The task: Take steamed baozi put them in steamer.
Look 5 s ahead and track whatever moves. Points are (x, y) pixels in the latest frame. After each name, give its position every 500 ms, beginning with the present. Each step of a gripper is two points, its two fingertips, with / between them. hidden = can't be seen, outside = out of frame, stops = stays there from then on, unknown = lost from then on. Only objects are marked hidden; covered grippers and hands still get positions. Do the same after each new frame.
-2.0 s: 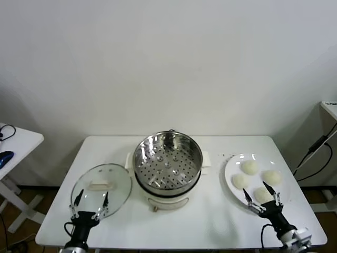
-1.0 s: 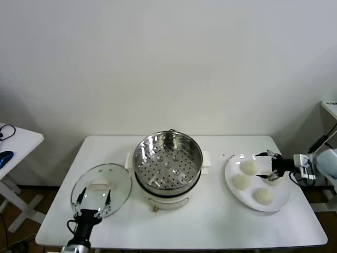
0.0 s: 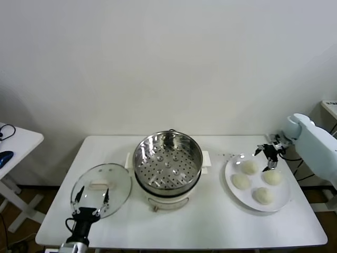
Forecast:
white baozi: (250, 168) (250, 168) (250, 168) (248, 167) (246, 160) (244, 151) (214, 139) (192, 134) (184, 140) (175, 147) (170, 151)
robot's left gripper: (84, 186)/(108, 188) (84, 187)/(108, 189) (83, 187)/(107, 189) (83, 188)/(106, 190) (82, 189)/(106, 191) (82, 190)/(106, 192) (82, 191)/(106, 194) stops
robot's right gripper: (254, 157)/(262, 174) (250, 159)/(257, 175) (248, 161)/(255, 177) (248, 162)/(254, 176) (247, 160)/(253, 173) (235, 141)/(243, 154) (200, 126)/(213, 137) (171, 137)/(187, 142) (163, 145)/(179, 147) (163, 149)/(178, 150) (162, 152)/(178, 153)

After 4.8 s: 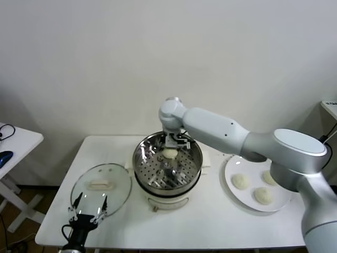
white baozi: (241, 181) (241, 181) (241, 181) (241, 181) (241, 181) (241, 181) (241, 181) (241, 181) (241, 181) (240, 178) (218, 167)
robot's right gripper: (162, 151)/(178, 152) (162, 150)/(181, 152) (170, 140)/(190, 145) (212, 132)/(227, 148) (239, 151)/(249, 169) (243, 167)/(250, 185) (240, 172)/(247, 190) (239, 174)/(246, 191) (238, 175)/(244, 191) (239, 172)/(245, 186) (230, 144)/(234, 159)

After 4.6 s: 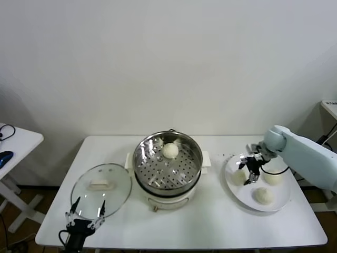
white baozi: (240, 177) (212, 164) (185, 151) (162, 143) (156, 156) (153, 164) stops
robot's right gripper: (239, 169)/(245, 184) (224, 136)/(227, 151) (183, 124)/(186, 139) (157, 143)/(160, 158) (152, 156)/(156, 171) (151, 159)/(156, 174) (154, 155)/(159, 172) (177, 145)/(186, 162) (229, 150)/(239, 169) (254, 173)/(265, 192) (261, 186)/(272, 205)

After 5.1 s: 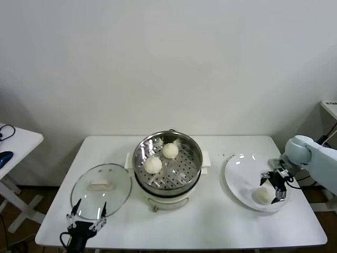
white baozi: (263, 196) (263, 196) (257, 185) (251, 174) (235, 165) (206, 159) (182, 163) (170, 177) stops
robot's right gripper: (261, 186)/(272, 205) (260, 187)/(271, 206) (260, 189)/(269, 205) (253, 180)/(262, 195) (227, 145)/(242, 158) (196, 145)/(214, 150) (168, 165)/(187, 165) (160, 178)/(178, 177) (161, 180)/(180, 179) (162, 181)/(182, 180) (161, 175)/(182, 174)

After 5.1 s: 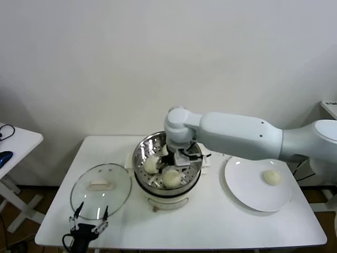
white baozi: (272, 177) (272, 177) (272, 177) (272, 177) (272, 177) (272, 177) (272, 176) (259, 169) (231, 153) (202, 138) (184, 147)
robot's left gripper: (83, 202)/(107, 205) (86, 195)/(110, 199) (92, 191)/(116, 197) (96, 193)/(119, 199) (95, 194)/(118, 200) (96, 194)/(119, 200) (96, 193)/(119, 199) (97, 193)/(119, 199) (101, 191)/(124, 198) (103, 190)/(127, 198) (103, 190)/(127, 196)
robot's right gripper: (161, 172)/(183, 171) (191, 146)/(211, 157) (247, 146)/(261, 163) (272, 160)/(284, 177) (272, 168)/(282, 184) (268, 170)/(278, 187) (268, 172)/(277, 186) (265, 166)/(271, 179) (234, 135)/(237, 149) (200, 129)/(202, 142) (183, 144)/(185, 157)

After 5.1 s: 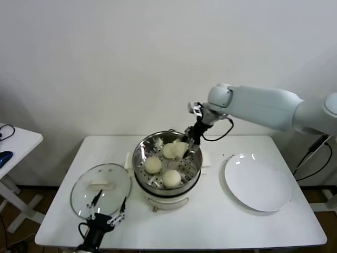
white baozi: (181, 150) (183, 156) (184, 159) (185, 161) stops
robot's left gripper: (102, 190)/(126, 196) (103, 188)/(126, 195) (103, 187)/(126, 194) (103, 187)/(126, 194) (103, 187)/(126, 194) (95, 182)/(119, 187) (94, 179)/(118, 184) (95, 182)/(119, 188) (87, 176)/(108, 187) (93, 174)/(102, 188) (97, 174)/(102, 188)
robot's right gripper: (182, 147)/(184, 160) (184, 154)/(187, 166) (185, 155)/(188, 168) (186, 156)/(189, 170) (183, 153)/(188, 169) (182, 140)/(186, 158) (196, 126)/(193, 146) (212, 121)/(199, 139) (247, 142)/(228, 152) (259, 151)/(239, 158) (264, 150)/(244, 156)

